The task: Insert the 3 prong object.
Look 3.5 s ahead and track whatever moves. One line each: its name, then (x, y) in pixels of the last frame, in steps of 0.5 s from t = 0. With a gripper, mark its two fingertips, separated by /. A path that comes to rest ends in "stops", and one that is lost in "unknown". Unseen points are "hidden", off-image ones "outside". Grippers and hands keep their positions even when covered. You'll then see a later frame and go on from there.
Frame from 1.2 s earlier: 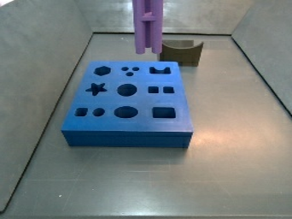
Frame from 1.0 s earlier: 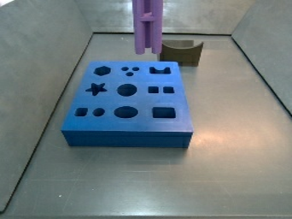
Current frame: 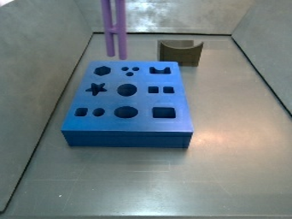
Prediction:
purple three-prong peg: (114, 15) (110, 20) (119, 26) (127, 34) (128, 35) (128, 39) (129, 42) (129, 46)
gripper: outside (110, 0)/outside (119, 9)/(110, 4) (125, 23)/(121, 17) (126, 23)/(122, 17) (125, 25)/(120, 19) (127, 23)/(120, 18) (130, 36)/(122, 31)

